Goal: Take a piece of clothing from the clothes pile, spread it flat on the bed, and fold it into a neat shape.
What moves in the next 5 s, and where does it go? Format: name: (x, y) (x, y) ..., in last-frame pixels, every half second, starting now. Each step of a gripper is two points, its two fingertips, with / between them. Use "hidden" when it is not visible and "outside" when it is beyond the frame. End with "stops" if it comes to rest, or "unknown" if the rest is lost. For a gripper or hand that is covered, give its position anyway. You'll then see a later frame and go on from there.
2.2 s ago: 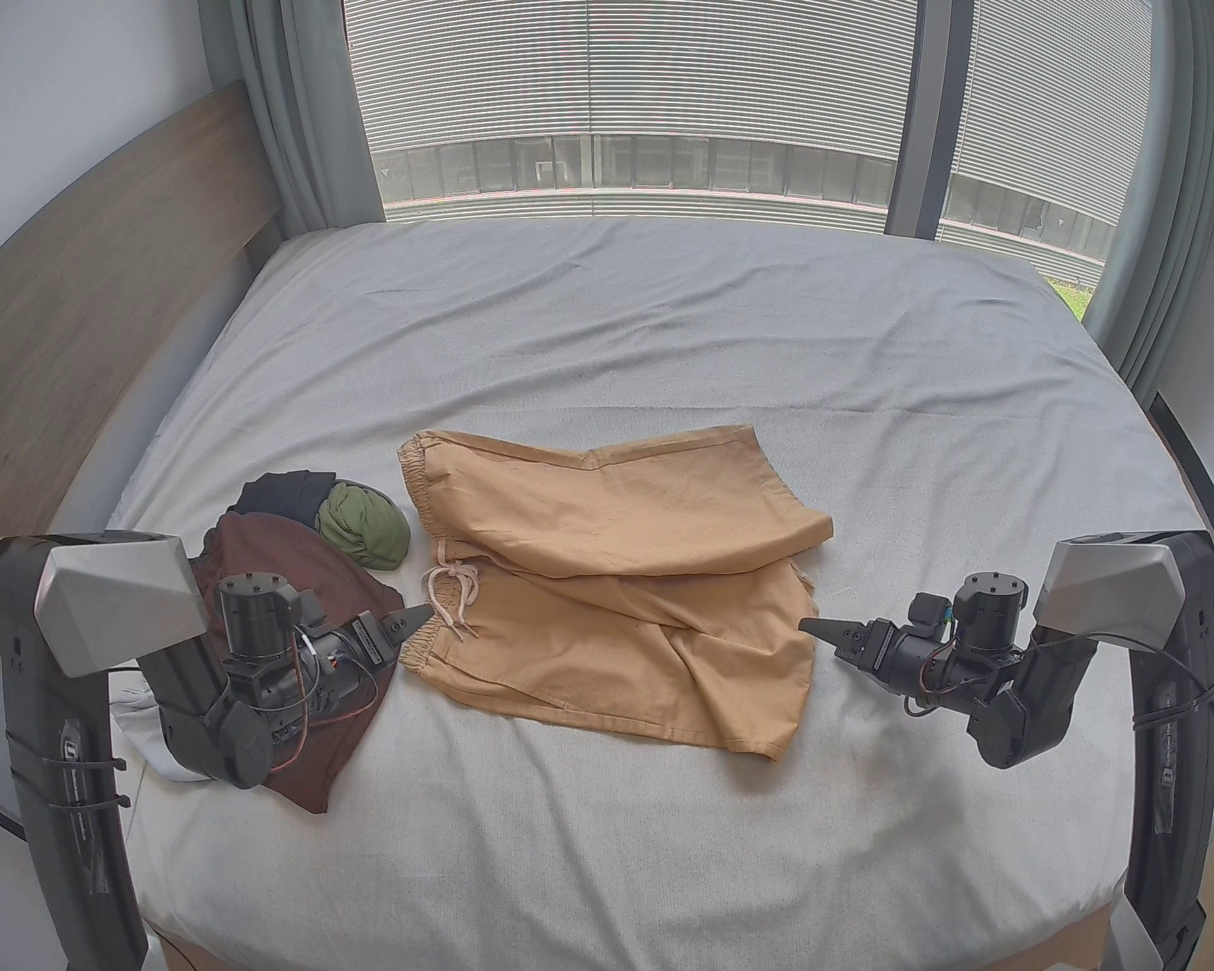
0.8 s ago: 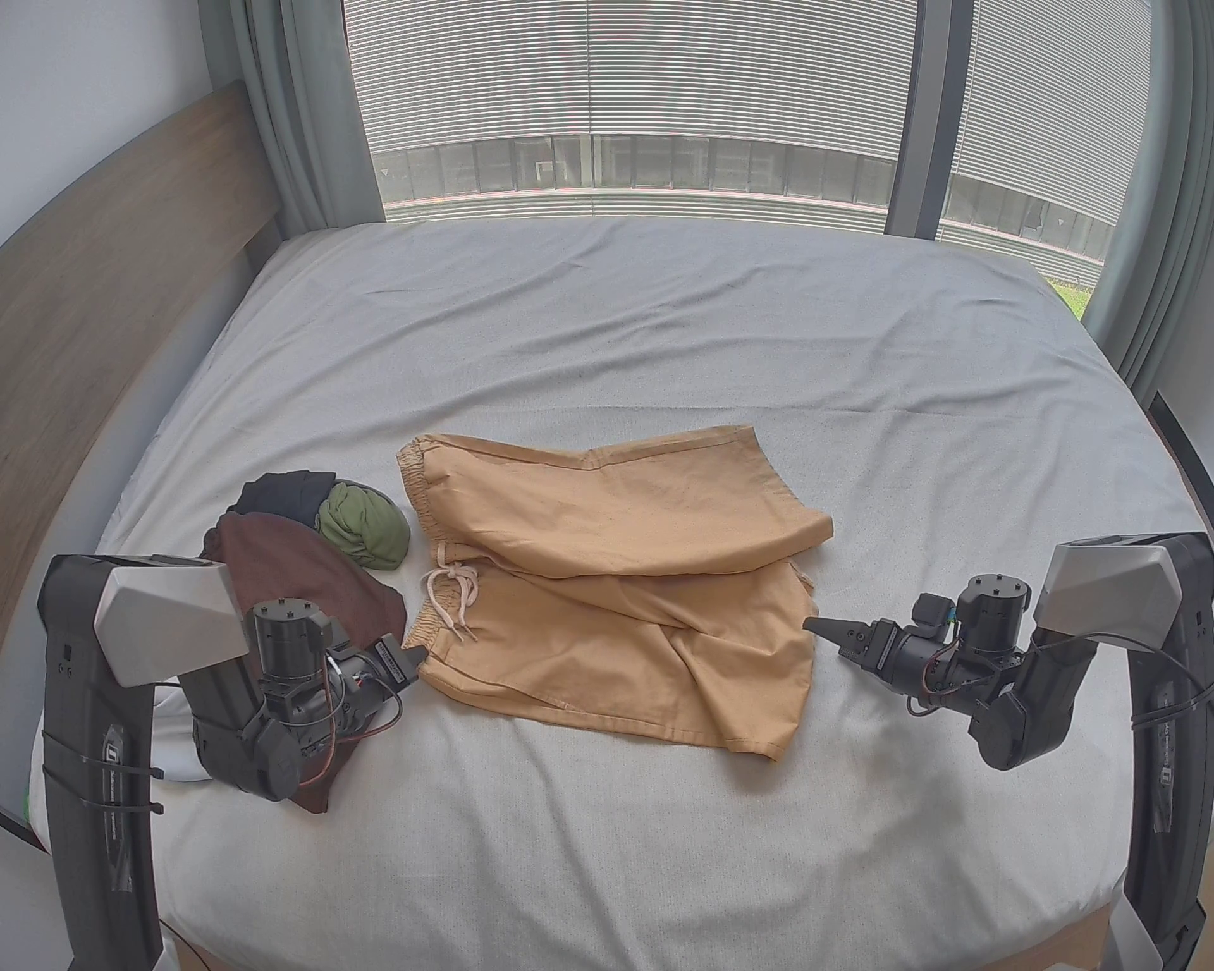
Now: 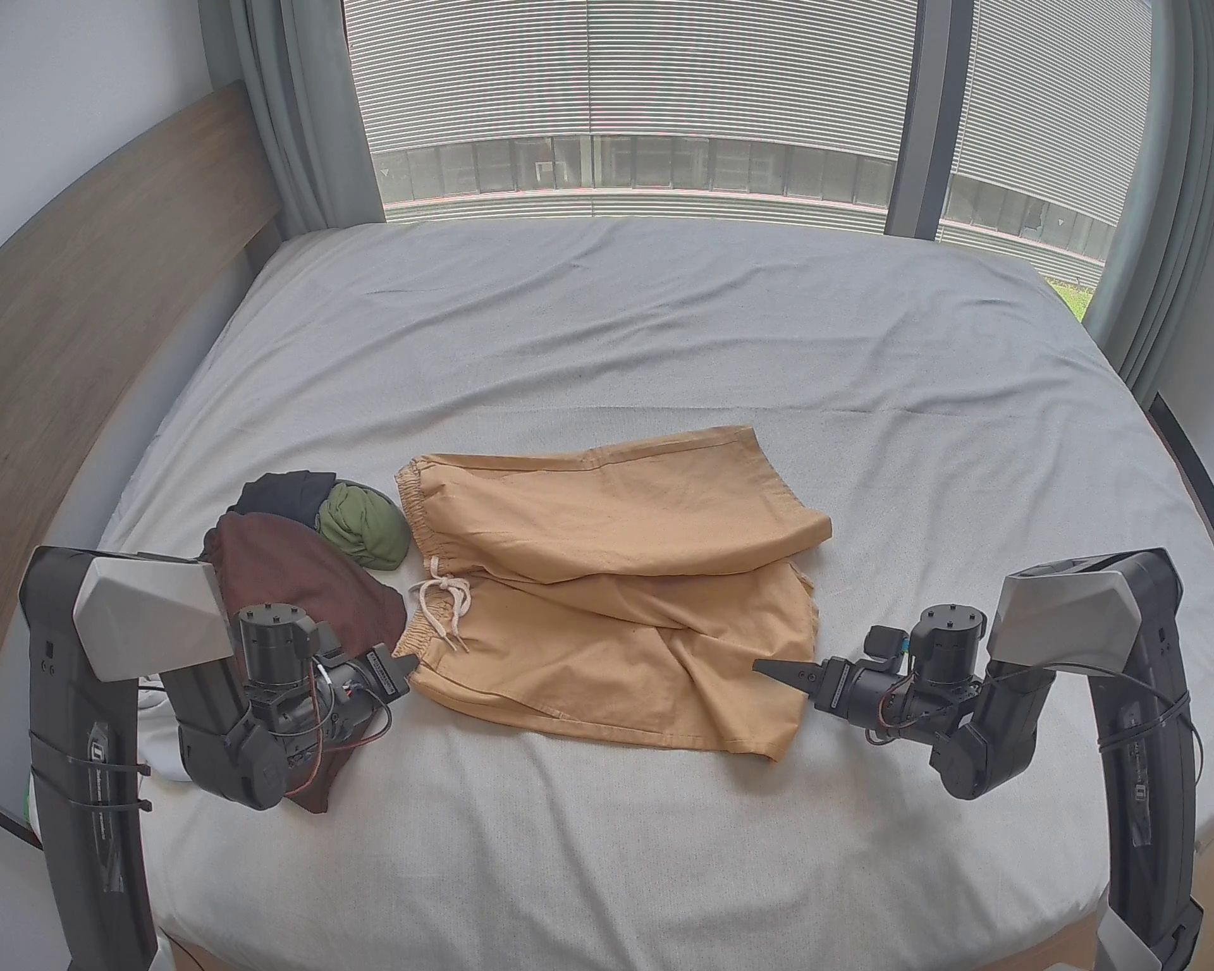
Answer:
tan drawstring shorts: (615, 596) (616, 596) (616, 597) (616, 597) (616, 597) (618, 602) (620, 612) (620, 617) stops
robot's left gripper: (411, 659)/(415, 657) (412, 657)/(416, 655) (413, 659)/(417, 657) (413, 660)/(418, 657) (414, 661)/(418, 658) (409, 673)/(414, 671) (388, 708)/(393, 706) stops
robot's right gripper: (757, 661)/(796, 678) (760, 646)/(791, 671) (819, 611)/(847, 646) (803, 655)/(838, 677) (786, 667)/(817, 683) (814, 672)/(816, 673) (833, 666)/(835, 667) (830, 669)/(847, 679) (819, 724)/(863, 734) (799, 749)/(847, 755) (818, 753)/(821, 753)

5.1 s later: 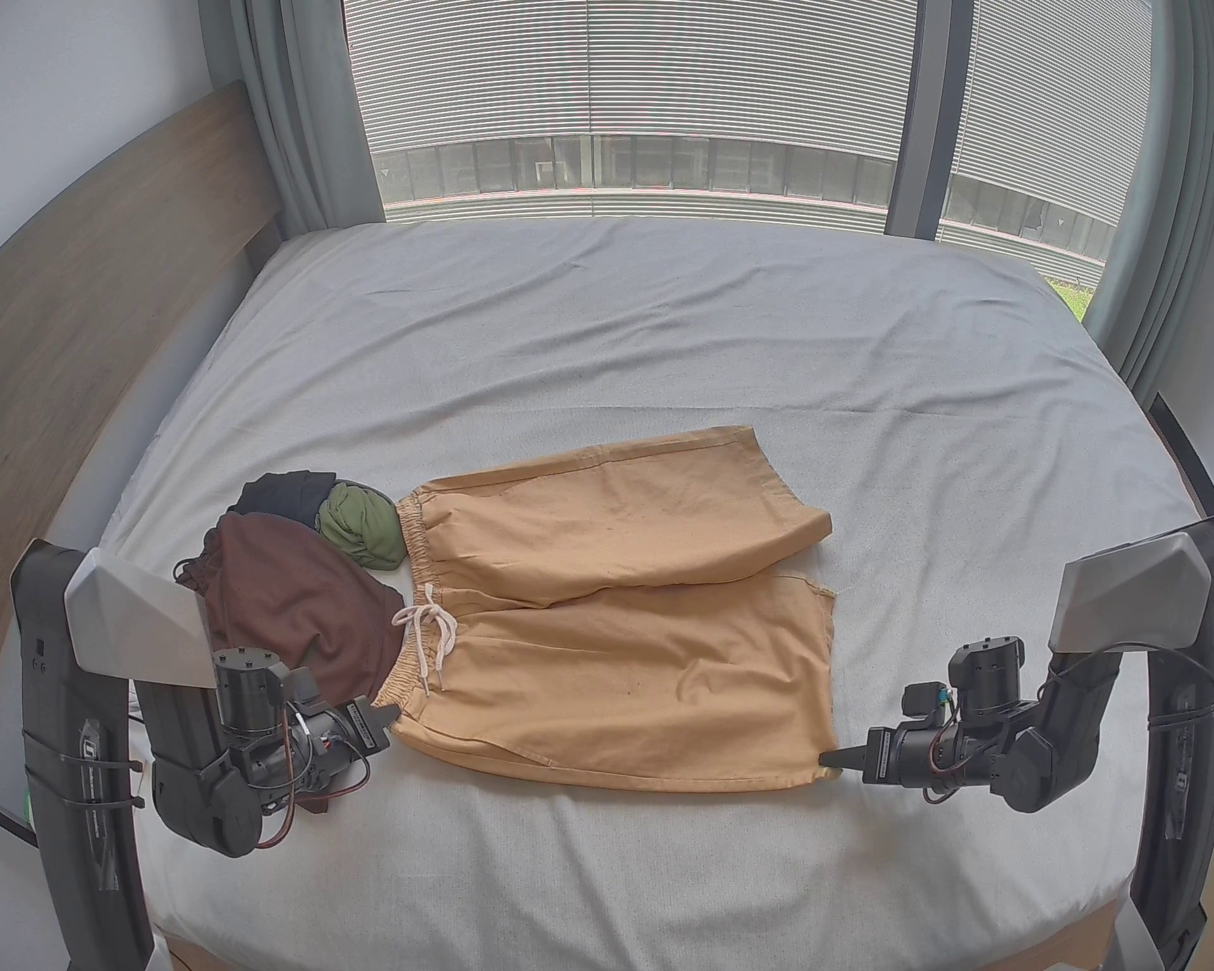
tan drawstring shorts: (620, 622) (624, 632) (626, 639) stops
robot's left gripper: (392, 709)/(396, 707) (390, 738)/(395, 737) (384, 769)/(389, 769) (357, 743)/(419, 732) (368, 701)/(426, 682) (374, 703)/(433, 685) (376, 705)/(434, 687) (377, 710)/(435, 692) (374, 713)/(432, 694) (372, 728)/(432, 712) (374, 727)/(435, 712)
robot's right gripper: (821, 754)/(824, 754) (855, 771)/(858, 771) (864, 765)/(866, 765) (846, 726)/(895, 728) (847, 603)/(890, 619) (826, 594)/(868, 612) (831, 609)/(840, 613) (846, 584)/(848, 585) (851, 581)/(853, 582) (834, 557)/(873, 575) (820, 499)/(852, 534)

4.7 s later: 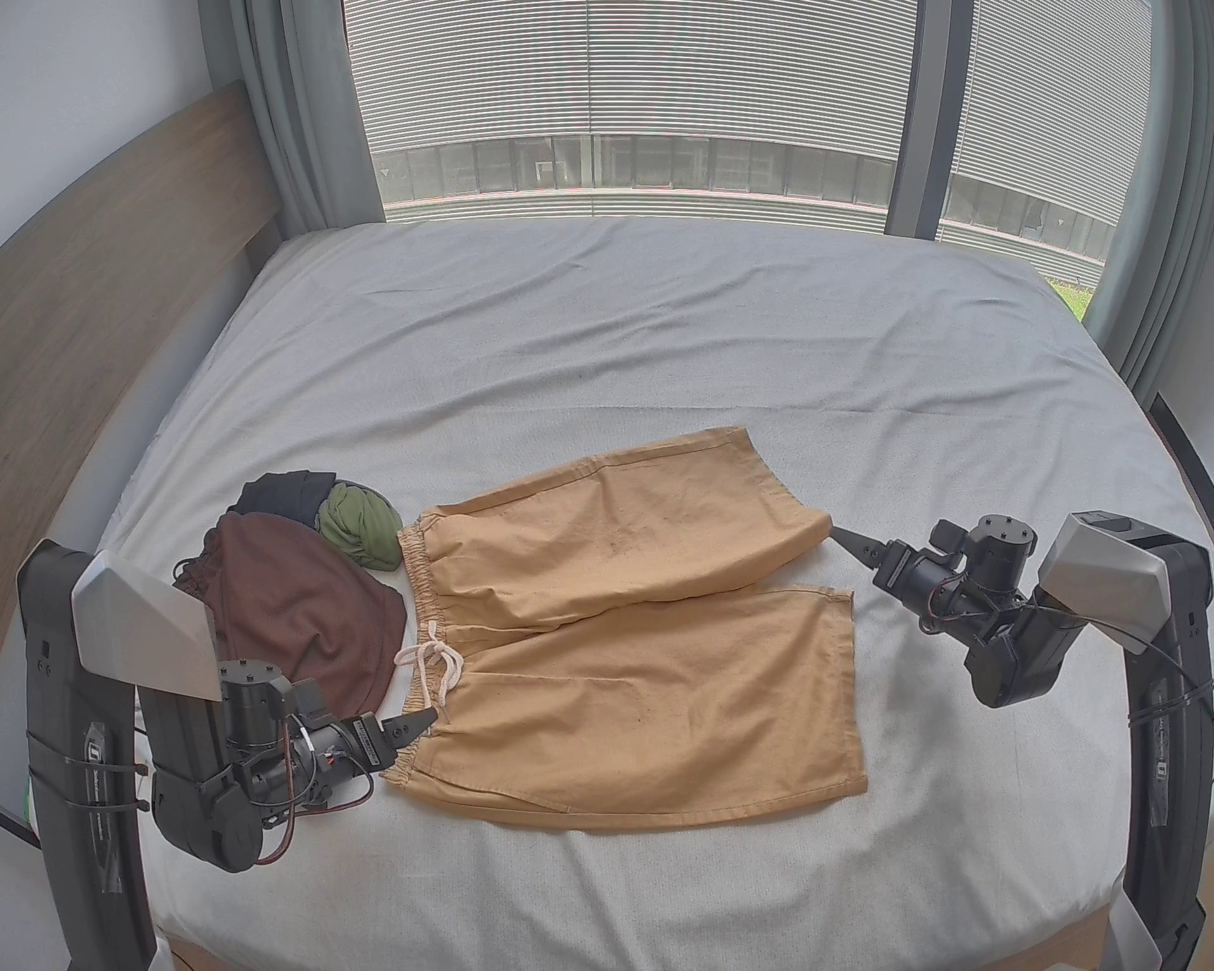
robot's left gripper: (372, 728)/(433, 712) (375, 726)/(435, 711) (375, 725)/(436, 710) (375, 725)/(435, 710) (375, 728)/(435, 713) (367, 738)/(428, 722) (371, 754)/(431, 735) (384, 767)/(444, 748) (405, 758)/(412, 755) stops
robot's right gripper: (835, 531)/(872, 554) (807, 498)/(836, 539) (809, 526)/(816, 536) (822, 559)/(823, 561) (825, 541)/(838, 556) (846, 538)/(881, 575) (883, 541)/(919, 579) (893, 535)/(928, 574) (893, 541)/(928, 579) (857, 673)/(907, 693) (830, 740)/(884, 754)

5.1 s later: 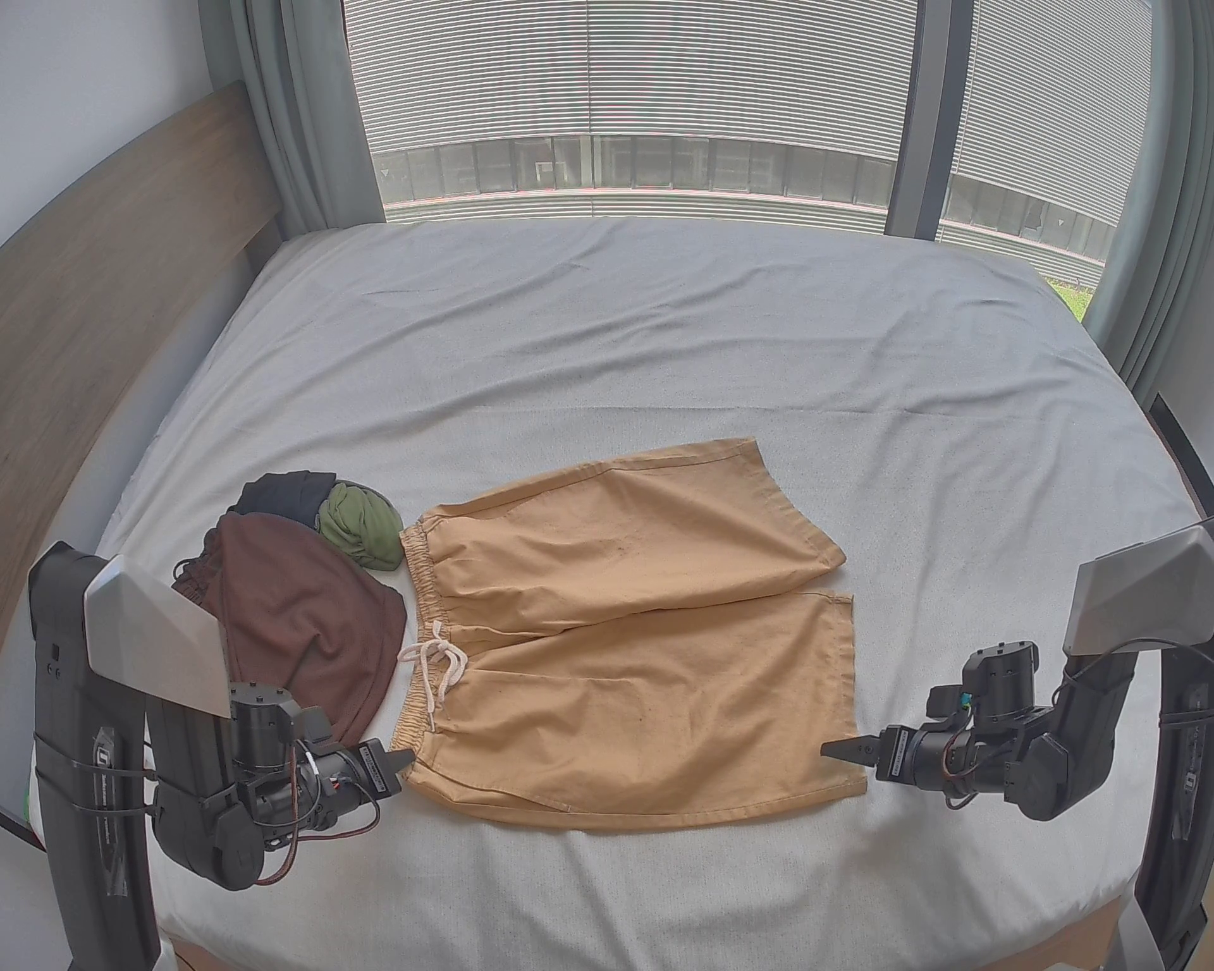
tan drawstring shorts: (634, 647) (634, 647) (634, 647) (634, 647) (635, 647) (638, 654) (639, 674) (639, 678) (638, 666) (637, 655) (639, 635)
robot's left gripper: (406, 755)/(411, 753) (406, 753)/(411, 752) (407, 753)/(412, 752) (407, 751)/(412, 749) (407, 751)/(412, 749) (413, 762)/(418, 760) (400, 816)/(406, 816) (397, 837)/(403, 837) (396, 838)/(402, 838) (406, 770)/(411, 769) (416, 683)/(421, 682)
robot's right gripper: (826, 745)/(880, 759) (803, 763)/(856, 773) (807, 746)/(856, 762) (808, 749)/(854, 763) (833, 756)/(835, 757) (840, 765)/(843, 766) (864, 806)/(867, 805) (875, 830)/(878, 829) (878, 842)/(881, 841) (875, 762)/(878, 762) (878, 648)/(881, 648)

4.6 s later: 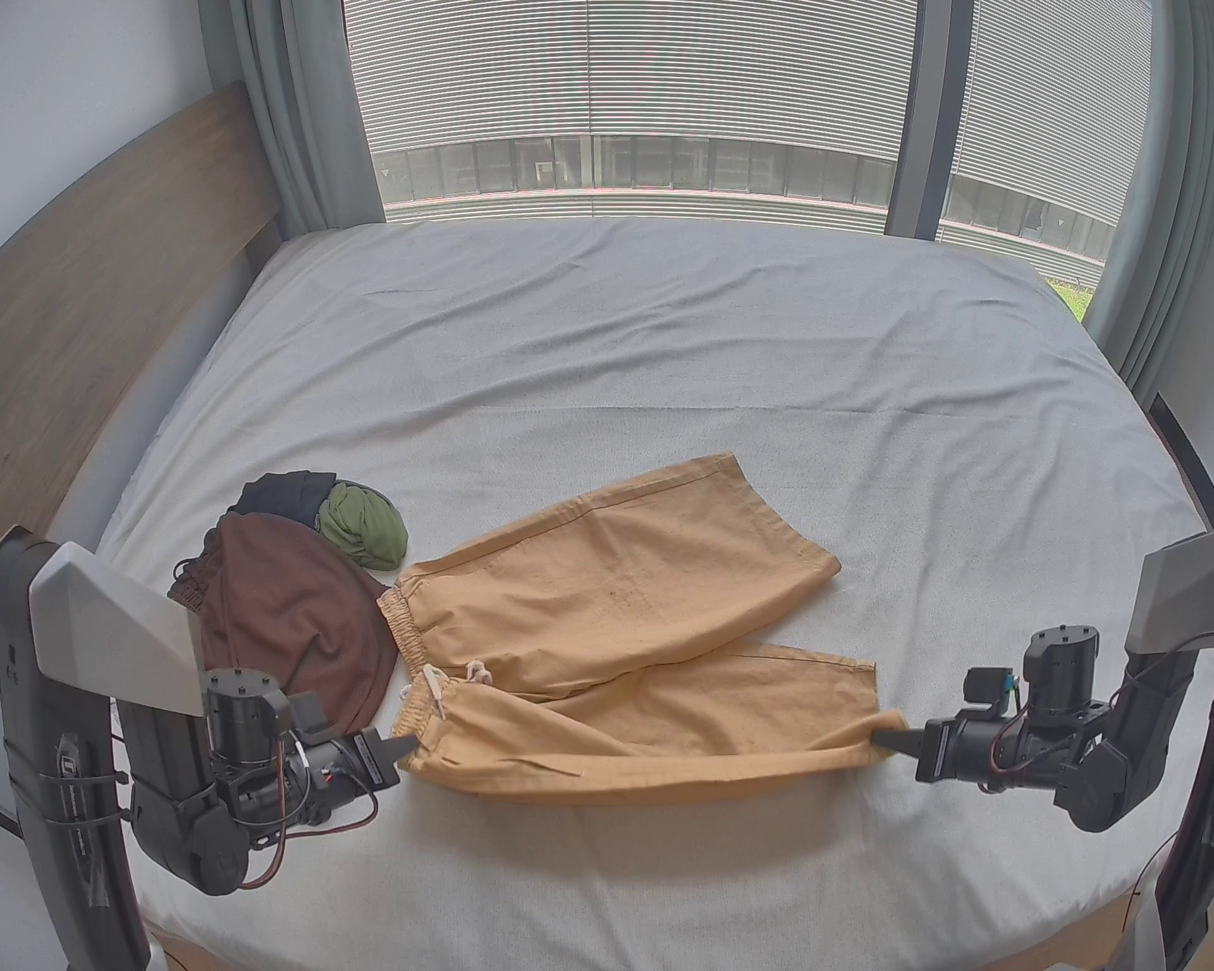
tan drawstring shorts: (637, 652) (639, 630) (639, 614) (638, 598) (635, 584) (630, 578) (626, 578) (624, 577) (616, 581) stops
robot's left gripper: (408, 744)/(414, 743) (415, 678)/(420, 676) (407, 656)/(412, 653) (395, 631)/(399, 628) (386, 612)/(391, 609) (377, 601)/(382, 598) (376, 595)/(380, 592) (382, 597)/(387, 594) (355, 611)/(403, 572) (342, 601)/(393, 557) (378, 610)/(432, 568)
robot's right gripper: (875, 735)/(878, 735) (877, 636)/(880, 636) (874, 587)/(877, 588) (864, 505)/(867, 506) (849, 454)/(852, 456) (834, 435)/(837, 436) (815, 436)/(818, 437) (796, 430)/(799, 431) (768, 416)/(800, 429) (762, 426)/(817, 453) (787, 517)/(841, 545)

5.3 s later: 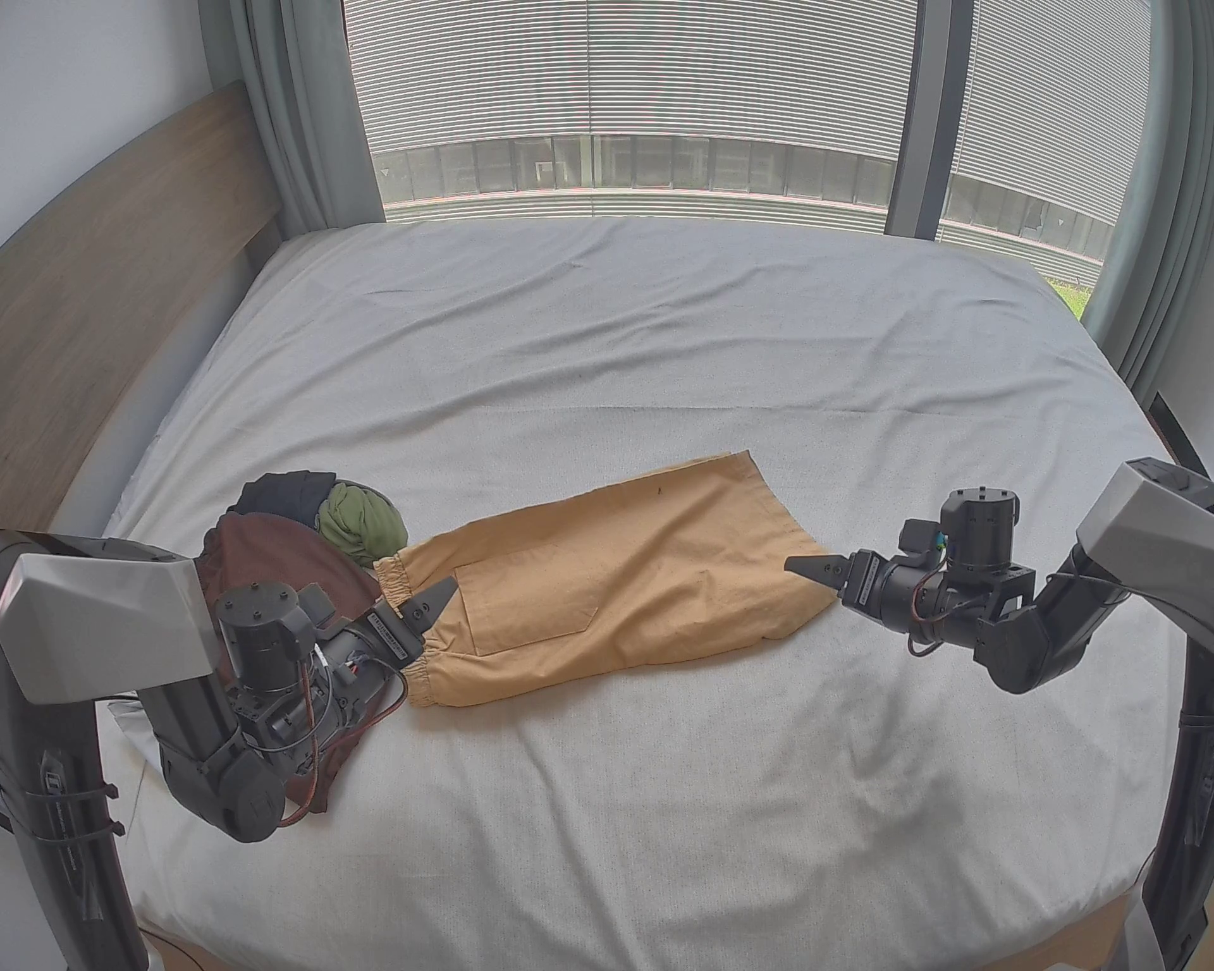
tan drawstring shorts: (615, 582) (615, 582) (615, 582) (615, 582) (615, 582) (620, 587) (646, 612) (686, 654) (708, 678) stops
robot's left gripper: (393, 621)/(450, 581) (395, 627)/(453, 588) (395, 628)/(453, 589) (392, 626)/(450, 587) (392, 623)/(450, 584) (394, 626)/(451, 587) (395, 629)/(453, 591) (396, 630)/(454, 591) (403, 638)/(461, 600) (419, 673)/(480, 637) (435, 689)/(495, 656)
robot's right gripper: (790, 558)/(841, 585) (770, 605)/(820, 630) (738, 605)/(788, 629) (705, 590)/(754, 616) (693, 578)/(741, 607) (720, 605)/(723, 606) (749, 634)/(752, 635) (806, 706)/(809, 706) (818, 725)/(827, 727) (780, 755)/(842, 761) (748, 798)/(812, 790)

